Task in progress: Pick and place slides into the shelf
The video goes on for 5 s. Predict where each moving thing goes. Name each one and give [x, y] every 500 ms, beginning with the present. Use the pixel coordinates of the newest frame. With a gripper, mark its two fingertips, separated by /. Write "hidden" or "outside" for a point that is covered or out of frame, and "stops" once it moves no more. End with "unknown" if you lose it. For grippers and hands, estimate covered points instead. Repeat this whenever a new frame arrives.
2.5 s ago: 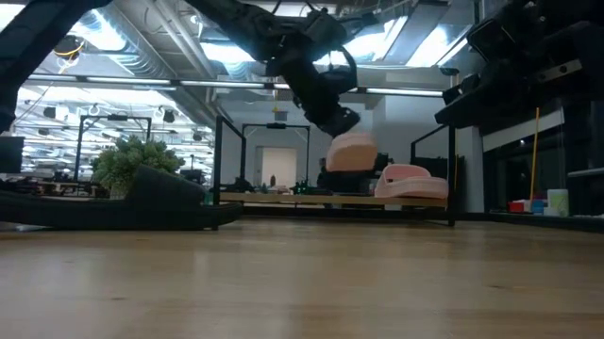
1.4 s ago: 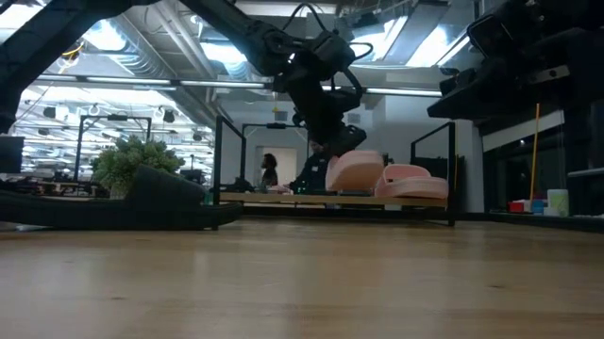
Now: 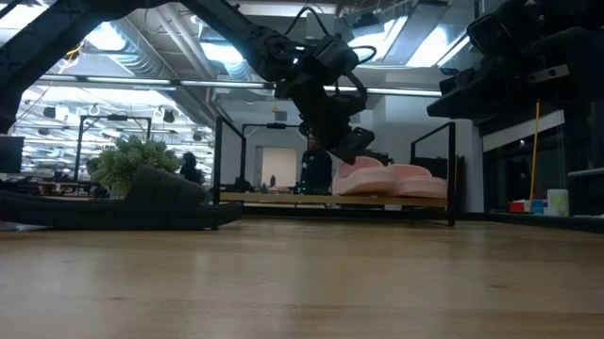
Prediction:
robot's left gripper: [350, 161]/[350, 161] [353, 161]/[353, 162] [352, 161]/[355, 162] [354, 162]/[356, 163] [350, 163]/[352, 164] [353, 162]/[355, 164] [354, 162]/[356, 163] [353, 160]/[359, 164] [355, 159]/[361, 164] [356, 146]/[361, 151] [327, 110]/[332, 113]

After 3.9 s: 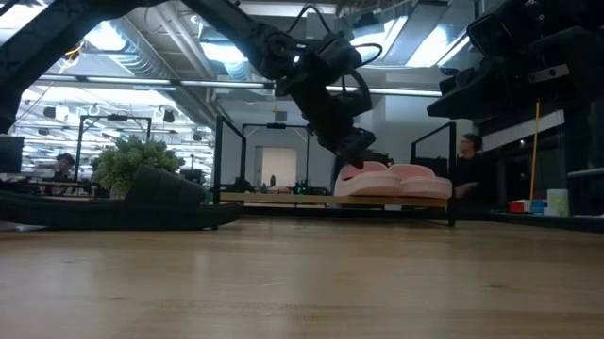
robot's left gripper: [353, 162]/[359, 166] [358, 150]/[363, 155] [332, 117]/[337, 121] [314, 112]/[319, 115] [274, 82]/[277, 80] [220, 91]/[217, 88] [179, 96]/[170, 92] [156, 115]/[145, 110] [125, 109]/[108, 96] [90, 134]/[75, 119] outside
robot's right gripper: [429, 112]/[428, 112] [429, 112]/[428, 112] [429, 112]/[428, 112] [440, 106]/[439, 106] [449, 96]/[448, 96] [446, 93]/[444, 94] [439, 95]/[438, 95] [439, 95]/[438, 95] [439, 95]/[438, 95] [435, 81]/[434, 82] [435, 81]/[433, 81]

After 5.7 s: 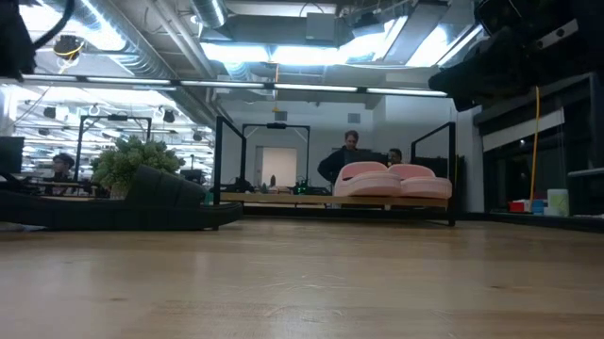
black slide sandal: hidden hidden hidden hidden hidden hidden hidden [33, 191] [130, 144] [226, 97] [285, 100]
robot's left gripper: outside outside outside outside outside outside outside [39, 115]/[39, 115] [189, 87]/[189, 87] [231, 64]/[231, 64] [269, 68]/[269, 68]
robot's right gripper: [431, 83]/[430, 84] [431, 83]/[430, 84] [431, 83]/[430, 84] [431, 83]/[430, 84] [431, 83]/[430, 84] [431, 82]/[429, 83] [430, 80]/[429, 81] [431, 81]/[429, 82] [430, 80]/[429, 80] [426, 60]/[425, 61] [423, 80]/[422, 81]

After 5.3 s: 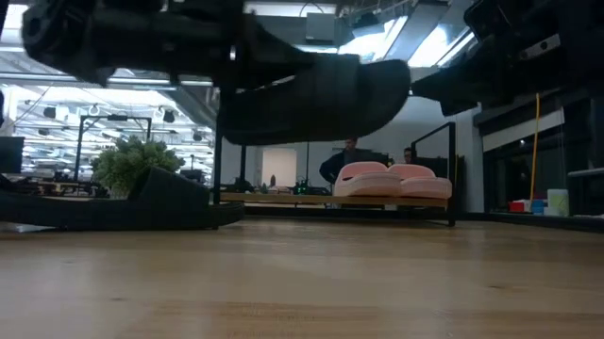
black slide sandal: [316, 102] [317, 100] [315, 103] [316, 103] [317, 102] [318, 101] [317, 99] [317, 95] [318, 90] stops
robot's left gripper: [310, 64]/[310, 64] [319, 74]/[319, 74] [319, 74]/[319, 74] [319, 74]/[319, 74] [322, 70]/[322, 70] [324, 67]/[324, 67] [325, 63]/[325, 63] [326, 55]/[326, 55] [326, 55]/[326, 55] [326, 50]/[326, 50] [326, 63]/[330, 55]
robot's right gripper: [414, 89]/[413, 89] [428, 55]/[426, 56] [391, 45]/[390, 47] [361, 72]/[359, 78] [359, 93]/[360, 98] [362, 104]/[362, 109] [363, 111]/[364, 114] [358, 91]/[359, 96] [358, 88]/[358, 91] [357, 81]/[357, 82] [356, 81]/[356, 81]

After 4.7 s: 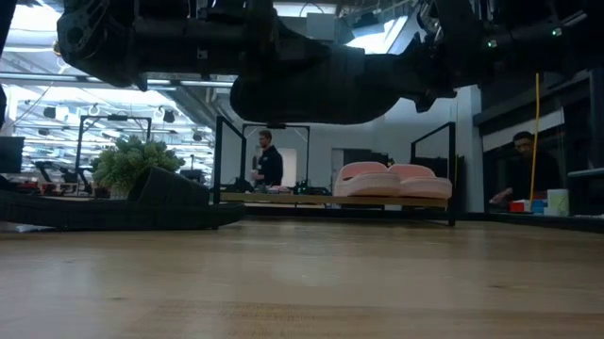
black slide sandal: [317, 88] [315, 87] [317, 115] [315, 126] [319, 116] [334, 121] [337, 130] [329, 123] [315, 138] [315, 153] [313, 159]
robot's left gripper: [326, 56]/[328, 53] [322, 61]/[327, 54] [271, 67]/[275, 64] [232, 82]/[232, 80] [217, 100]/[217, 102] [222, 103]/[223, 104] [227, 70]/[228, 67] [239, 78]/[240, 74] stops
robot's right gripper: [356, 81]/[357, 81] [356, 82]/[356, 82] [359, 91]/[359, 91] [359, 104]/[359, 104] [353, 68]/[353, 68] [372, 81]/[372, 81] [375, 91]/[375, 91] [364, 86]/[364, 86] [341, 101]/[341, 101] [336, 118]/[336, 118] [328, 128]/[328, 128]

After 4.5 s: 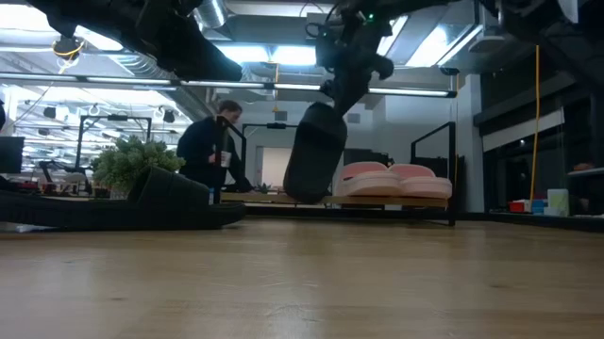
black slide sandal: [315, 153] [313, 159] [311, 164] [310, 170] [309, 174] [307, 177] stops
robot's right gripper: [336, 118]/[336, 118] [328, 128]/[328, 128] [324, 139]/[324, 139] [319, 156]/[319, 156] [319, 156]/[319, 156] [316, 167]/[316, 167] [319, 168]/[319, 168] [320, 169]/[319, 169] [322, 169]/[320, 169] [312, 151]/[311, 150] [279, 149]/[279, 149]

